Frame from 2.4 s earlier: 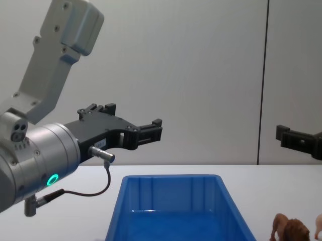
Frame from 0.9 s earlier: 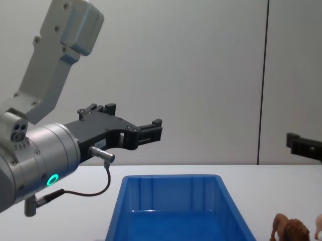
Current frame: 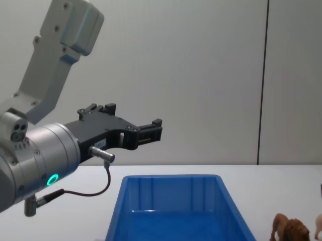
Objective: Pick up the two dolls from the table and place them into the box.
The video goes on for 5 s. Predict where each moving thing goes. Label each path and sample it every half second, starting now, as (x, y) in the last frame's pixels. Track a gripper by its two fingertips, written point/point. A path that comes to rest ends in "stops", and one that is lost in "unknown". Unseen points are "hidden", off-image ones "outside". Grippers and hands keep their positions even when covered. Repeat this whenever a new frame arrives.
pink toy pig: (321, 227) (321, 227) (321, 227) (321, 223) (320, 203) (306, 173) (266, 149) (211, 168) (168, 227) stops
robot's right gripper: outside outside (320, 225)/outside outside outside (309, 183)/outside (263, 155)/(277, 152) (207, 151)/(224, 147) (177, 166)/(210, 159) (205, 167)/(241, 157) (242, 176)/(280, 164)

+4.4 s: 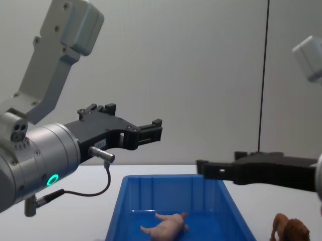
brown toy lion: (290, 231) (290, 231) (290, 231) (290, 231) (291, 230) (289, 221) (267, 183) (209, 172) (141, 232) stops
robot's right gripper: (196, 168)/(232, 159) (235, 172)/(273, 161) (263, 199)/(301, 186) (271, 226)/(308, 212) (280, 236)/(300, 227) (284, 229)/(299, 222) (261, 181)/(276, 174) (216, 148)/(234, 140) (202, 155)/(237, 141) (237, 164)/(275, 151) (260, 168)/(300, 156)

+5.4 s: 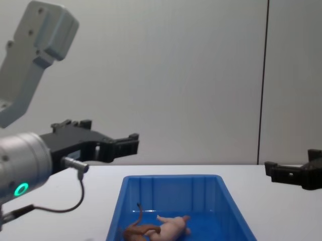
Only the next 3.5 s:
round blue toy: hidden hidden hidden hidden hidden (51, 232) (75, 192) (121, 157)
robot's left gripper: (89, 126)/(133, 140) (60, 162)/(105, 174) (43, 203)/(88, 217) (34, 232)/outside outside (42, 234)/(53, 237) (69, 184)/(76, 187) (113, 145)/(122, 149)

